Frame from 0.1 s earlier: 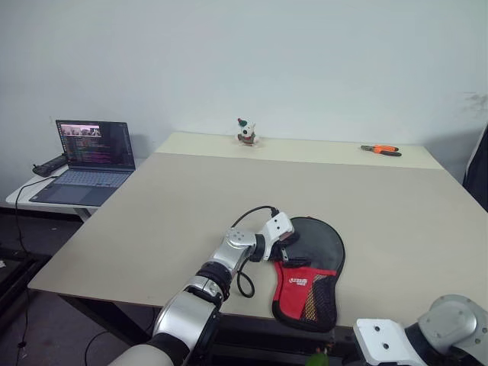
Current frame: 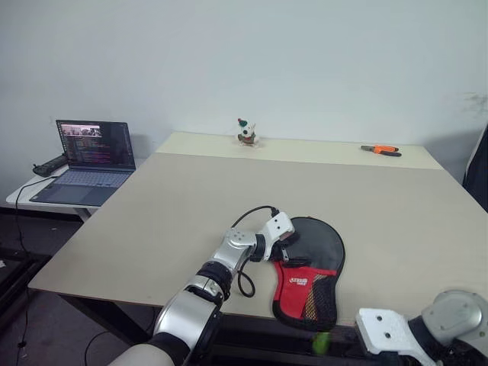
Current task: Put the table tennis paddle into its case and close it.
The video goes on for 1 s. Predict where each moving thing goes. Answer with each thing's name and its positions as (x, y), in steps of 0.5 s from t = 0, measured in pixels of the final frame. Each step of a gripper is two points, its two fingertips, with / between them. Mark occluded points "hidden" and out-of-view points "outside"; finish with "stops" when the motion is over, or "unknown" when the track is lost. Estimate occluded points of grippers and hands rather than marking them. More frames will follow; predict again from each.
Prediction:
green zipper pull charm: (321, 343) (316, 340) (311, 338)
left gripper: (311, 262)/(299, 236) (272, 258)/(256, 234) (233, 255)/(213, 233)

